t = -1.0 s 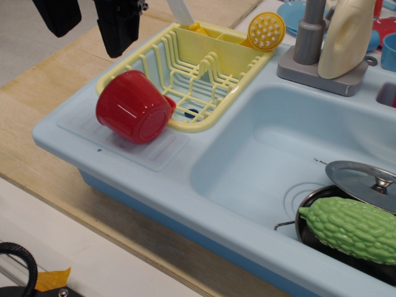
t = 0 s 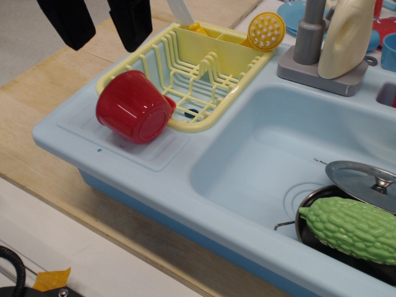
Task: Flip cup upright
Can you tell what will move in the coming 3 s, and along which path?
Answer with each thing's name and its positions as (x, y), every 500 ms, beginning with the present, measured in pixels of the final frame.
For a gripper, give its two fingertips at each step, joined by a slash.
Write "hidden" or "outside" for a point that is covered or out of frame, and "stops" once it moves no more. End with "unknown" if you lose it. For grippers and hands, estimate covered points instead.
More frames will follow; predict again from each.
red plastic cup: (134, 107) (134, 107) (134, 107) (133, 110) (111, 108) (100, 96) (109, 111)
black robot gripper: (81, 46)/(131, 51) (91, 68)/(139, 67) (100, 94)/(144, 91) (116, 98)/(138, 97) (120, 96)/(131, 101) (112, 93)/(123, 99) (116, 103)/(129, 109)

